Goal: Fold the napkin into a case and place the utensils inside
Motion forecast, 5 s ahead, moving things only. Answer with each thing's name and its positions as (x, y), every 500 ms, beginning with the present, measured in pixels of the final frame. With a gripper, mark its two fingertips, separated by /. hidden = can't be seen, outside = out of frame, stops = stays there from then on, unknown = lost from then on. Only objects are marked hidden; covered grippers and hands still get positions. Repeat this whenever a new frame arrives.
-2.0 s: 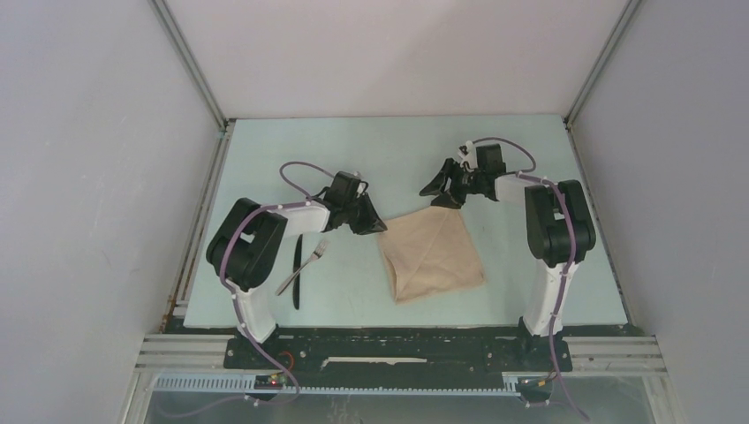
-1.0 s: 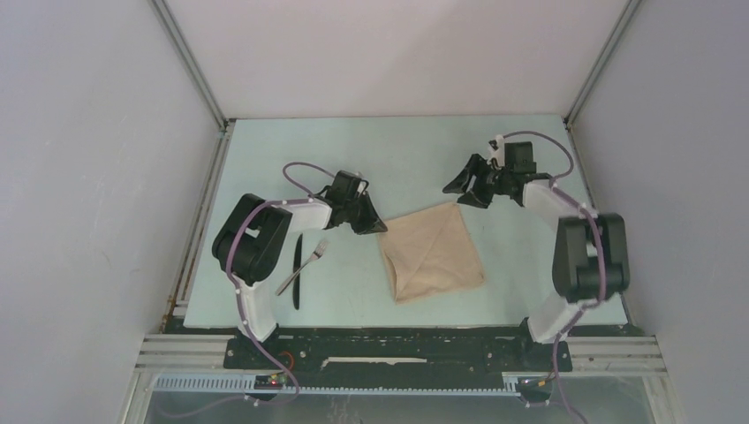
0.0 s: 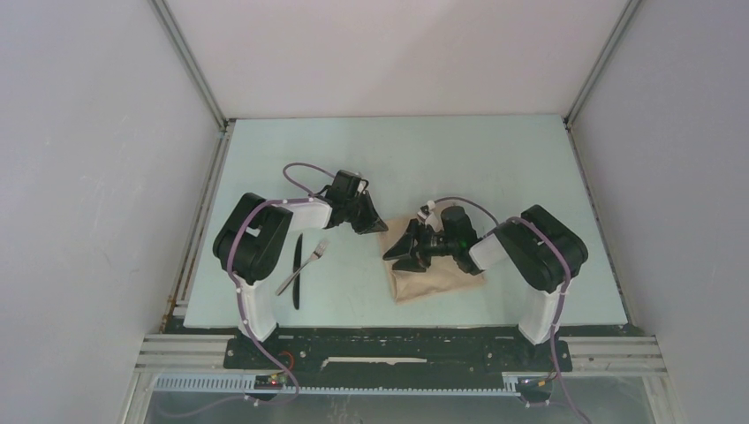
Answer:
robot's left gripper: (386, 228)/(386, 228) (386, 228)/(386, 228) (384, 227)/(384, 227) (383, 226)/(383, 226) (382, 226)/(382, 226) (378, 226)/(378, 226) (367, 227)/(377, 222) (315, 226)/(330, 217) (308, 243)/(324, 235) stops
robot's right gripper: (383, 257)/(391, 266) (388, 262)/(395, 271) (389, 267)/(398, 275) (385, 286)/(393, 295) (385, 290)/(396, 296) (393, 289)/(407, 291) (395, 288)/(412, 287) (382, 292)/(396, 287) (390, 296)/(400, 292) stops

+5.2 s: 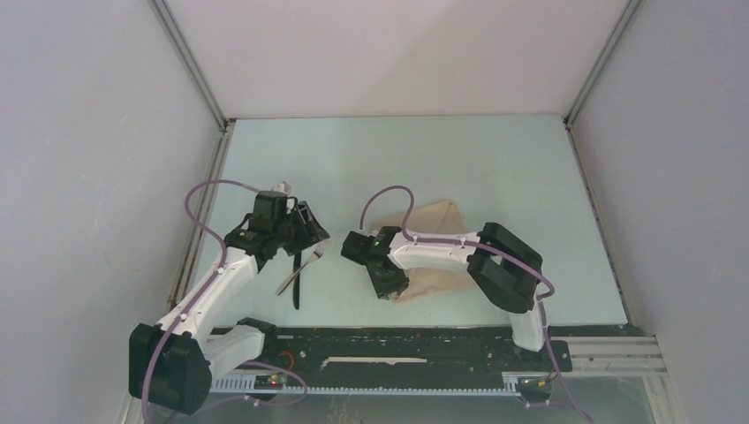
robot's left gripper: (311, 243)/(327, 235) (313, 243)/(329, 235) (335, 261)/(350, 249) (350, 257)/(362, 243) (361, 256)/(372, 241) (348, 257)/(361, 243) (342, 260)/(355, 246) (342, 260)/(355, 246) (352, 264)/(362, 248) (372, 248)/(376, 228) (368, 249)/(377, 231)

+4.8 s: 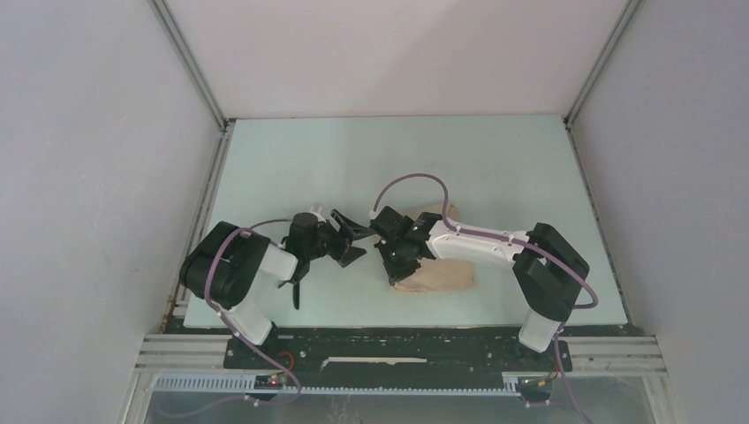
beige cloth napkin: (425, 251) (425, 251) (425, 251) (416, 248) (392, 237) (378, 226) (398, 227) stops
robot's left gripper: (365, 250)/(374, 232) (371, 246)/(378, 234) (375, 239)/(380, 231) (370, 232)/(370, 232) (329, 177)/(329, 177) (408, 187)/(408, 187) (429, 175)/(445, 174) (419, 235)/(435, 237) (422, 265)/(433, 269) (424, 267)/(435, 270) (435, 268)/(435, 268)
robot's right gripper: (393, 281)/(393, 281) (393, 281)/(393, 281) (393, 280)/(393, 280) (389, 282)/(389, 282) (336, 251)/(336, 251) (415, 250)/(415, 250) (432, 259)/(438, 263) (452, 246)/(458, 253) (437, 263)/(439, 265) stops

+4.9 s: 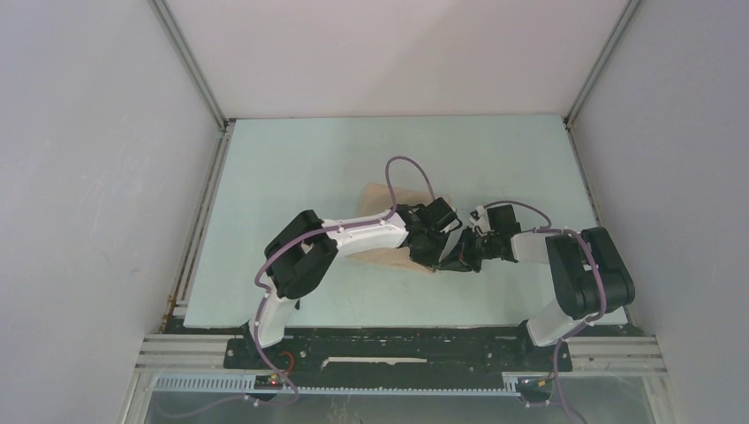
beige cloth napkin: (399, 228) (399, 228) (400, 228) (401, 228) (405, 228) (424, 234) (429, 235) (429, 235) (429, 235) (432, 235) (435, 234)
robot's left gripper: (434, 268)/(434, 268) (435, 269)/(435, 269) (440, 267)/(440, 267) (433, 268)/(444, 271) (383, 239)/(401, 241) (365, 243)/(382, 244) (332, 235)/(350, 232) (316, 242)/(336, 237) (316, 244)/(337, 239) (318, 244)/(338, 240) (334, 253)/(352, 239)
robot's right gripper: (438, 267)/(438, 267) (438, 267)/(438, 267) (451, 258)/(454, 260) (447, 260)/(455, 268) (440, 269)/(441, 270) (476, 263)/(478, 264) (419, 239)/(444, 234) (388, 277)/(404, 272) (393, 279)/(406, 273) (405, 275)/(405, 275) (405, 274)/(405, 274)

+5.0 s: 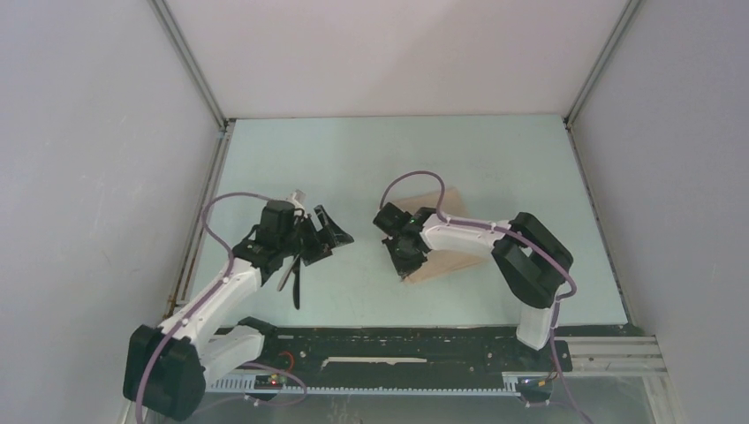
beige cloth napkin: (435, 234) (436, 232) (438, 232) (439, 232) (444, 232) (448, 232) stops
robot's left gripper: (332, 252)/(351, 239) (368, 248)/(380, 225) (379, 234)/(386, 217) (386, 222)/(389, 216) (399, 208)/(399, 208) (418, 208)/(418, 208) (426, 207)/(426, 207) stops
robot's right gripper: (405, 274)/(405, 274) (410, 269)/(410, 269) (416, 264)/(416, 264) (419, 264)/(419, 264) (429, 265)/(429, 265) (441, 267)/(441, 267) (444, 267)/(444, 267) (447, 267)/(447, 267) (449, 265)/(449, 265) (449, 265)/(449, 265) (451, 255)/(465, 258)

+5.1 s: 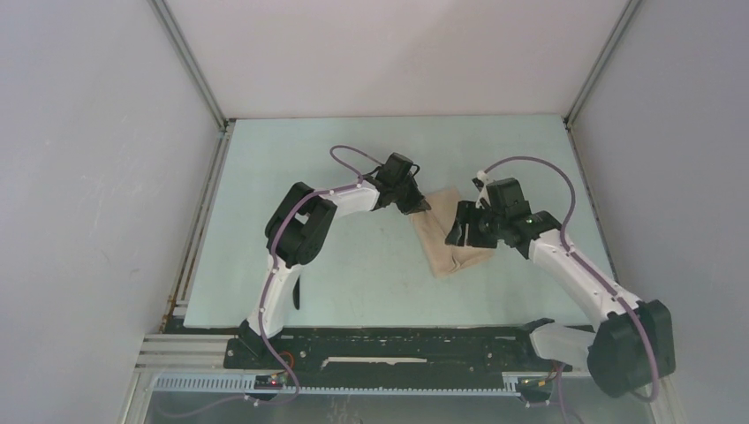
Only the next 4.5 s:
robot's left gripper: (429, 207)/(429, 207) (429, 206)/(429, 206) (428, 207)/(442, 198) (414, 172)/(414, 172) (417, 201)/(417, 201) (427, 196)/(427, 196) stops
robot's right gripper: (447, 242)/(465, 244) (432, 256)/(442, 258) (441, 256)/(449, 259) (441, 256)/(449, 259) (442, 256)/(449, 259) (442, 257)/(449, 259) (441, 255)/(450, 258) (410, 212)/(419, 218) (408, 226)/(417, 236) (422, 259)/(434, 270)

